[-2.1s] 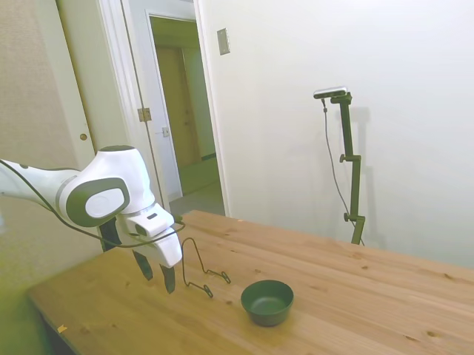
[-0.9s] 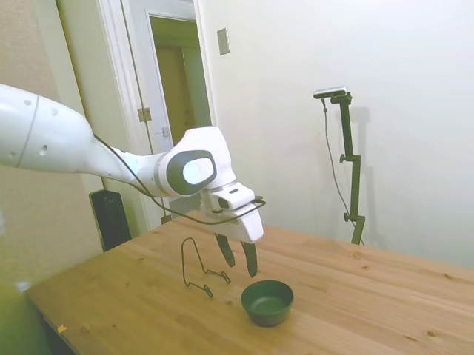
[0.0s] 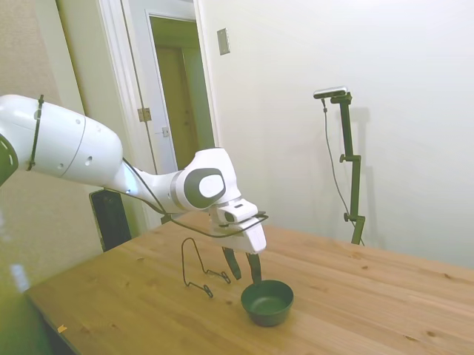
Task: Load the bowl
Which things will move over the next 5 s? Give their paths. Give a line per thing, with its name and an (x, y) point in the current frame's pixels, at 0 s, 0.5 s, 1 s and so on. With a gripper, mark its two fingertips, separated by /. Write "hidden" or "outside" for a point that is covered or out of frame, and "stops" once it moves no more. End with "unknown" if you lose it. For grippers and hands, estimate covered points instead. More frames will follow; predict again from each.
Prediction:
dark green bowl: (267, 302) (267, 302) (267, 302) (267, 302) (267, 302) (267, 302) (264, 300) (250, 286) (229, 265) (208, 244) (200, 242)
gripper: (257, 282)/(240, 276) (261, 289)/(244, 282) (261, 289)/(244, 282) (262, 289)/(245, 281) (260, 286)/(248, 281) (254, 284)/(250, 282) (252, 284)/(252, 284) (224, 258)/(224, 258) (186, 223)/(186, 223) (191, 219)/(191, 219) (190, 222)/(190, 222)

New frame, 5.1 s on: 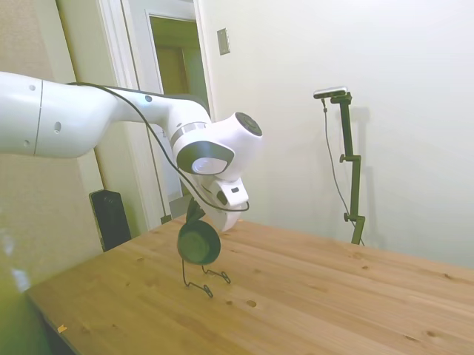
dark green bowl: (199, 243) (201, 248) (199, 252) (198, 255) (199, 256) (200, 258) (201, 261) (202, 263) stops
gripper: (190, 222)/(190, 222) (195, 228)/(195, 228) (190, 234)/(190, 234) (191, 236)/(191, 236) (195, 238)/(195, 238) (195, 238)/(195, 238) (199, 243)/(199, 243) (198, 239)/(198, 239) (199, 244)/(199, 244) stops

